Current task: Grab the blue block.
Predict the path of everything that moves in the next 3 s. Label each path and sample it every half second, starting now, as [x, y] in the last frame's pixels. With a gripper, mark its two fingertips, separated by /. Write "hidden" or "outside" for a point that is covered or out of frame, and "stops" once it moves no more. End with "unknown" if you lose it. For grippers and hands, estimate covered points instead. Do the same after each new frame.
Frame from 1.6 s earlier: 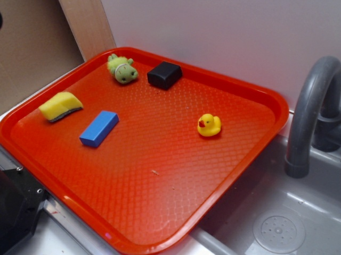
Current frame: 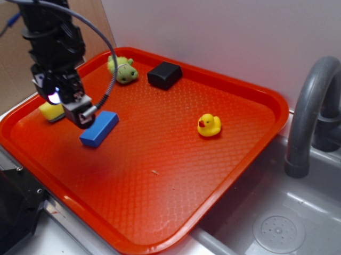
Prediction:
blue block: [99, 129] [99, 129] [99, 129] [99, 129] [94, 115] [81, 80] [68, 46]
black robot gripper: [52, 103]/[82, 125] [61, 106]/[95, 124] [67, 109]/[103, 123] [80, 119]/[112, 132] [83, 109]/[112, 122] [72, 73]/[99, 87] [62, 37]/[86, 53]

